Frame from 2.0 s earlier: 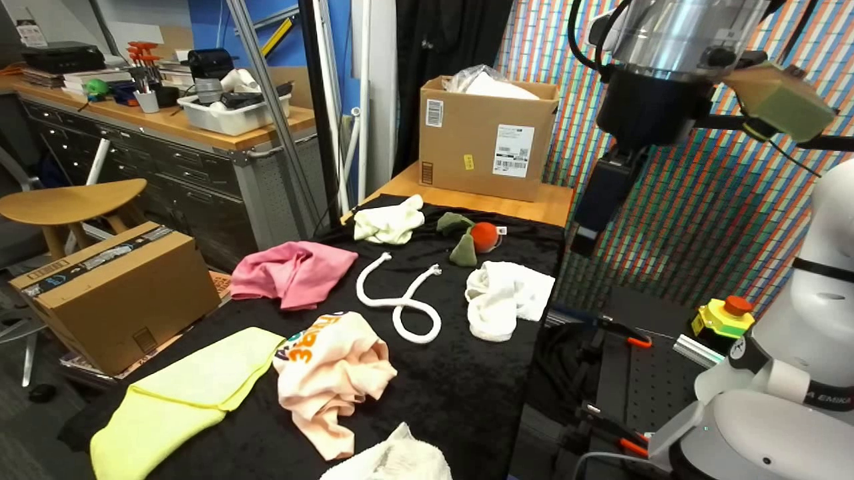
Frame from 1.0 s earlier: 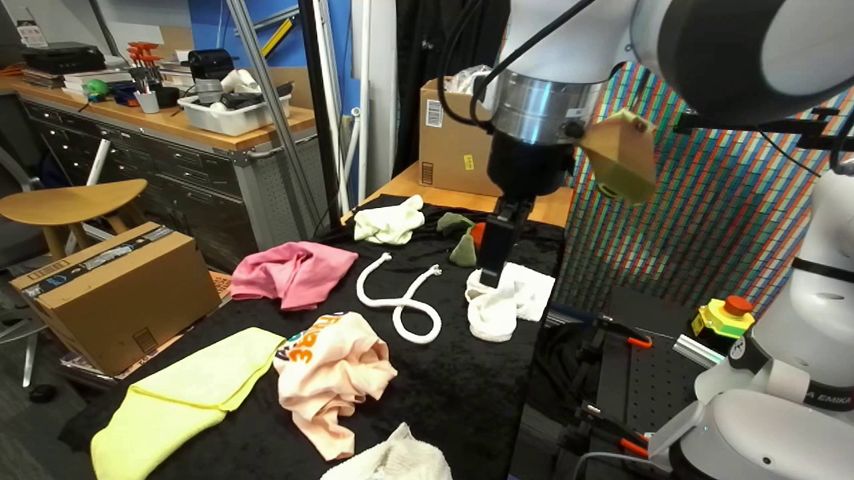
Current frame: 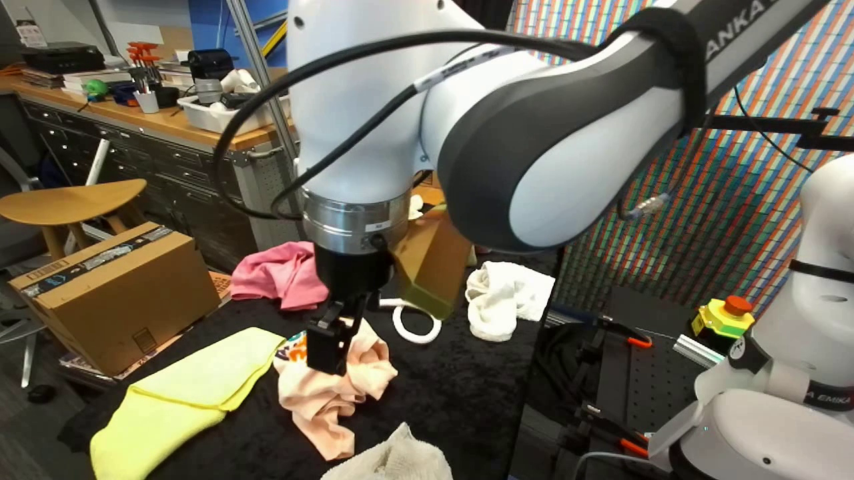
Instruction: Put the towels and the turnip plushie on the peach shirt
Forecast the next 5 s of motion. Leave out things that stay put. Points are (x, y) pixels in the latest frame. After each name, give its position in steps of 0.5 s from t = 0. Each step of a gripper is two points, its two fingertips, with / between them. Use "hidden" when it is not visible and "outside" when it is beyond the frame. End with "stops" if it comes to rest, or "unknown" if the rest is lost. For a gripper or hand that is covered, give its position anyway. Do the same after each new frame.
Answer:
gripper: (368, 309)/(337, 366) (313, 340)/(277, 405) (264, 362)/(218, 433) (230, 378)/(177, 452) (210, 387)/(153, 457) (207, 394)/(152, 460) (221, 388)/(171, 447) (232, 375)/(185, 429) (235, 371)/(191, 420) (229, 380)/(207, 405) (226, 388)/(222, 392)

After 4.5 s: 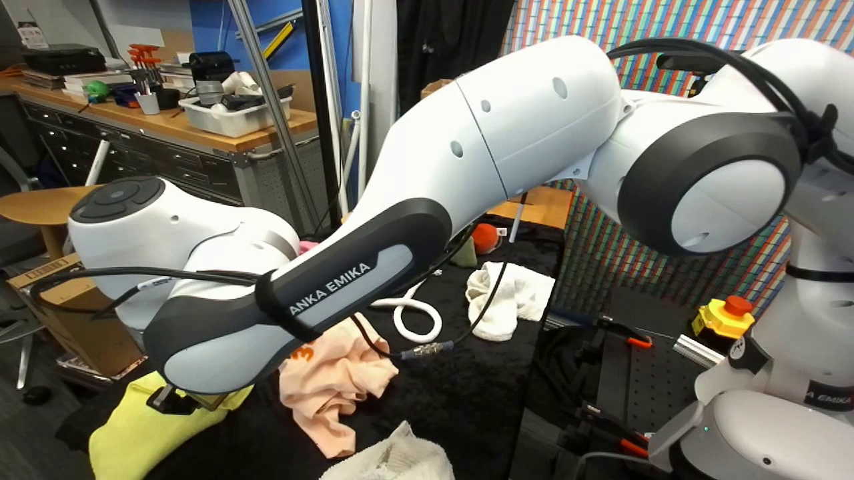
yellow towel: (183, 399) (183, 399) (189, 384) (196, 369) (221, 346) (297, 304) (292, 320) (288, 328) stops
gripper: (228, 381)/(208, 404) (226, 387)/(222, 392) (215, 352)/(209, 357) (221, 292)/(215, 296) (252, 246)/(246, 249) (318, 194)/(312, 197) (414, 150)/(408, 152) (476, 165)/(465, 167) (517, 211)/(481, 222) (528, 265)/(487, 280) (529, 291)/(492, 306)

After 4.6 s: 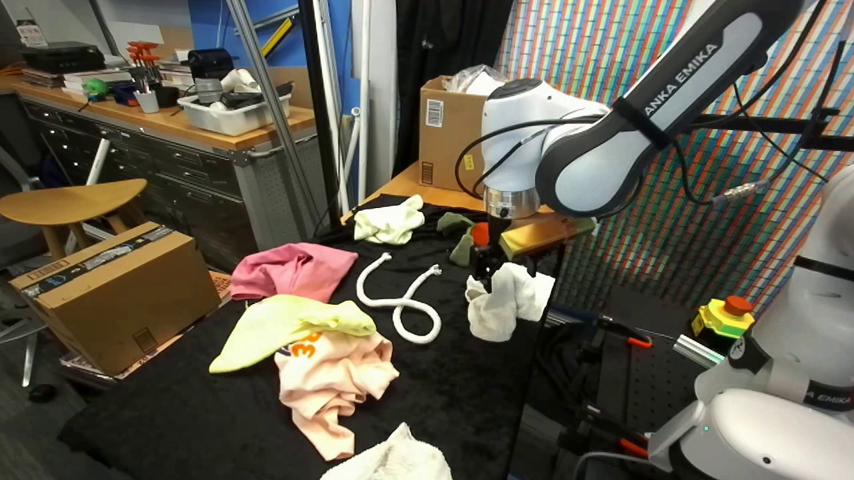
white towel: (506, 299) (506, 296) (507, 294) (503, 291) (495, 287) (464, 277) (419, 264) (375, 251) (367, 267) (368, 292) (368, 293)
gripper: (528, 273)/(488, 288) (529, 292)/(491, 307) (519, 291)/(486, 303) (498, 291)/(487, 295) (488, 287)/(484, 288) (458, 266)/(454, 267) (408, 240)/(404, 241) (368, 238)/(364, 240) (346, 239)/(342, 241) (360, 242)/(349, 252) (377, 231)/(346, 258)

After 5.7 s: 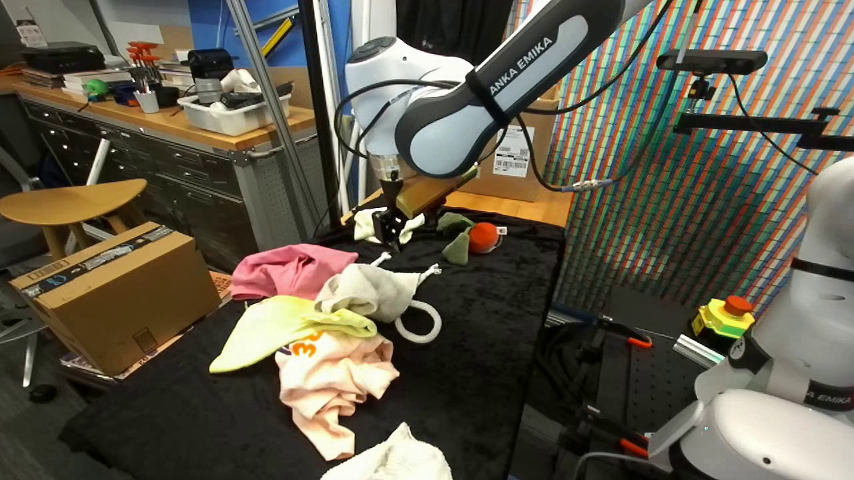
red turnip plushie with green leaves: (470, 237) (470, 237) (470, 237) (471, 237) (473, 234) (472, 231) (472, 232) (471, 231) (451, 225) (414, 235) (375, 260)
gripper: (432, 224)/(400, 248) (472, 223)/(440, 240) (488, 226)/(455, 238) (496, 239)/(463, 248) (499, 234)/(466, 240) (494, 235)/(463, 241) (486, 243)/(472, 245) (479, 242)/(474, 243) (463, 234)/(457, 236) (429, 236)/(424, 239) (400, 266)/(394, 271)

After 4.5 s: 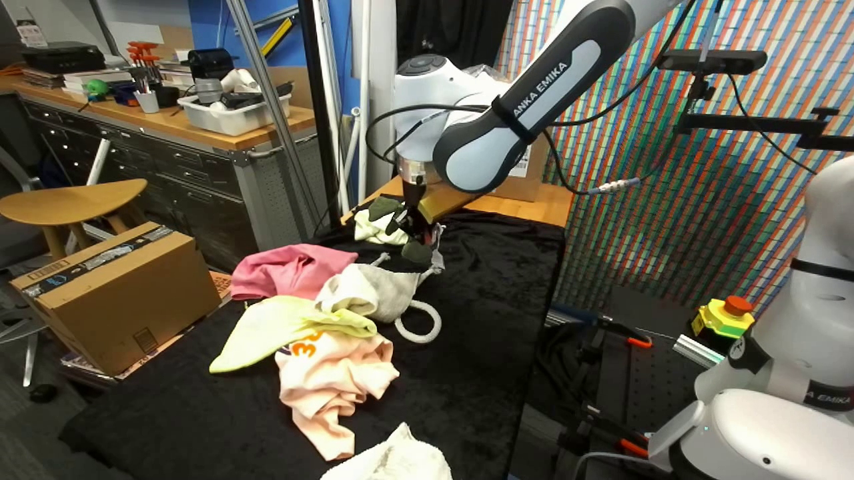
red turnip plushie with green leaves: (411, 236) (375, 263) (371, 304) (375, 313) (378, 309) (383, 303) stops
gripper: (427, 238)/(421, 241) (399, 269)/(393, 274) (394, 309)/(389, 314) (400, 316)/(390, 328) (408, 295)/(382, 324) (414, 257)/(386, 285) (418, 216)/(388, 238) (404, 171)/(370, 187) (401, 172)/(370, 184) (414, 188)/(387, 199) (409, 201)/(385, 215)

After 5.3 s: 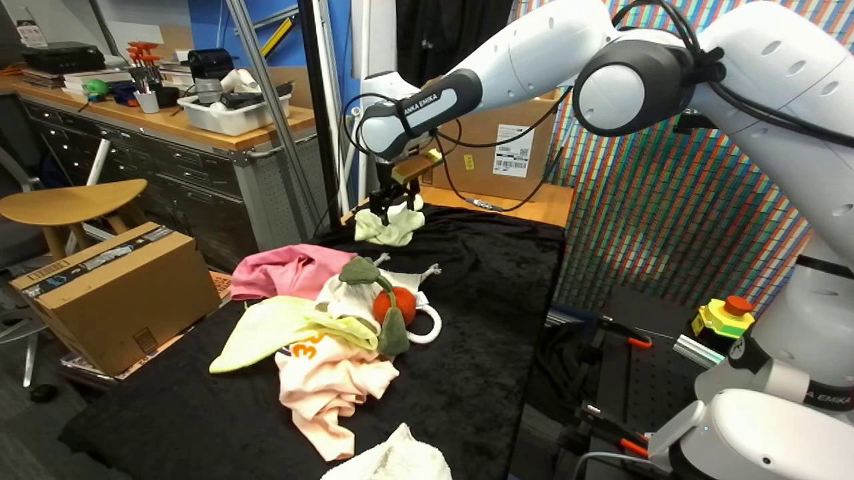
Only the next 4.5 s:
pale green towel: (390, 221) (390, 223) (390, 223) (390, 221) (385, 212) (382, 186) (376, 185) (367, 198) (359, 211) (356, 231)
gripper: (411, 210)/(388, 224) (415, 213)/(394, 227) (407, 217)/(397, 224) (400, 215)/(399, 216) (395, 191)/(393, 192) (386, 151)/(385, 152) (391, 127)/(390, 128) (376, 133)/(376, 134) (359, 159)/(360, 161) (351, 169)/(352, 172)

